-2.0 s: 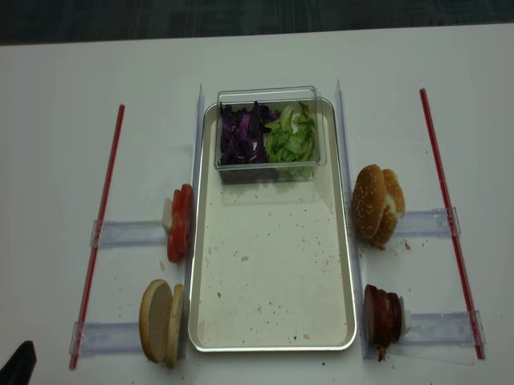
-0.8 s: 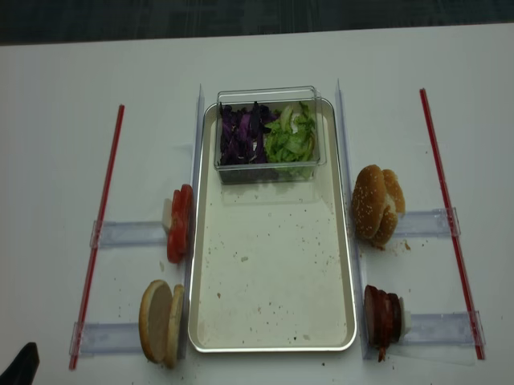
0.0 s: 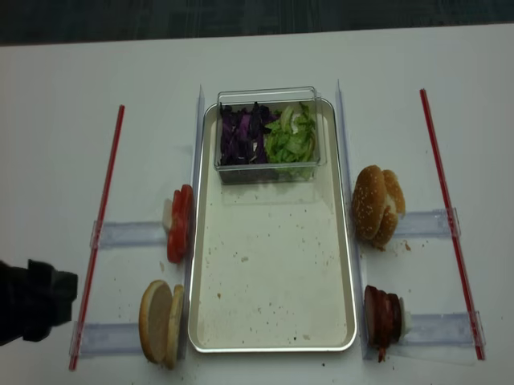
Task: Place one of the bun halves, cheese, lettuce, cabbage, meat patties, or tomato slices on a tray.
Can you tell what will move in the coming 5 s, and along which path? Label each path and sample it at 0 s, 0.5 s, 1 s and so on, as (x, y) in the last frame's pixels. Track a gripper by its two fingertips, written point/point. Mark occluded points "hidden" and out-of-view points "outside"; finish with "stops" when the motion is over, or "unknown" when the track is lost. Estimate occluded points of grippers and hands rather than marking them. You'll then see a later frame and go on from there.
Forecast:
black robot gripper: (66, 322)/(35, 338) (95, 302)/(63, 306) (101, 311)/(53, 312) (106, 313)/(59, 316) (139, 326)/(92, 325) (171, 340)/(124, 338) (192, 347)/(146, 344) (195, 338)/(149, 335) (195, 326)/(150, 323) (200, 327)/(159, 322) (200, 323)/(163, 319)

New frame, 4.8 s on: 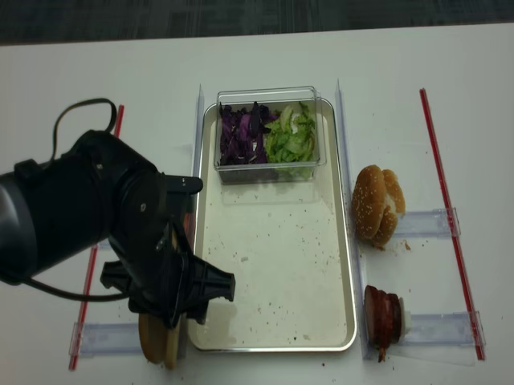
thin plain bun half: (174, 326) (175, 327) (175, 327) (174, 328) (172, 330) (170, 327) (172, 321) (180, 309) (192, 298) (223, 268) (252, 237)
black robot gripper: (202, 323)/(161, 319) (197, 322)/(165, 319) (190, 321)/(167, 319) (184, 326)/(167, 324) (179, 330)/(165, 329) (177, 328)/(164, 327) (177, 323)/(164, 321) (186, 305)/(172, 302) (198, 295)/(185, 291) (228, 269)/(214, 264) (256, 237)/(243, 236)

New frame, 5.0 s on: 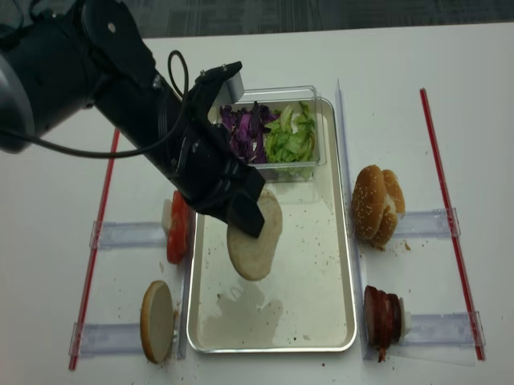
thin plain bun half: (255, 234) (259, 234) (259, 254) (259, 263) (258, 267) (258, 259) (260, 258) (268, 265) (272, 270) stops
black robot gripper: (258, 235)/(245, 234) (261, 234)/(249, 234) (262, 253)/(251, 253) (261, 262)/(250, 260) (259, 265)/(248, 264) (259, 257)/(248, 256) (260, 254)/(247, 252) (261, 250)/(244, 248) (262, 248)/(241, 246) (266, 236)/(244, 233) (255, 206)/(229, 201)

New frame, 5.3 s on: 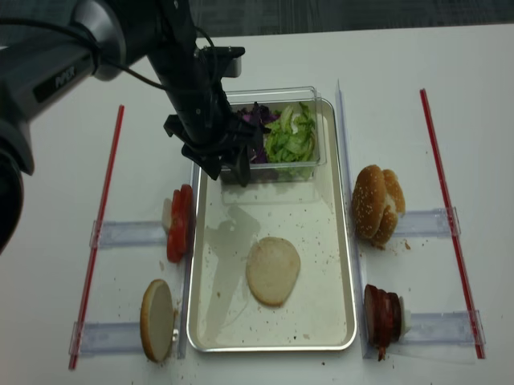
black robot gripper: (244, 185)/(214, 179) (204, 172)/(173, 167) (163, 159)/(132, 156) (139, 155)/(107, 154) (121, 121)/(87, 118) (97, 104)/(62, 101) (61, 171)/(28, 176) (43, 287)/(7, 299) (47, 333)/(3, 330) (48, 363)/(0, 351) (46, 356)/(0, 344)

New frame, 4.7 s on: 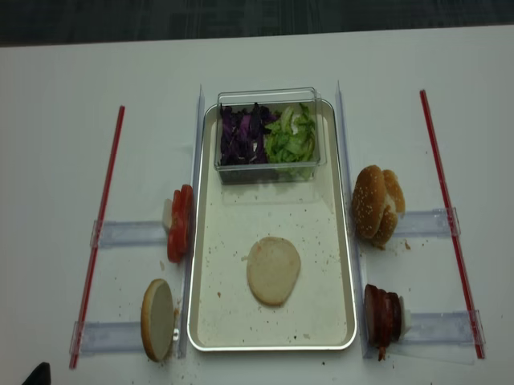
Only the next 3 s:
black robot gripper: (46, 363)/(0, 351) (47, 351)/(0, 339) (47, 350)/(0, 338) (40, 347)/(0, 335) (34, 345)/(0, 333) stops

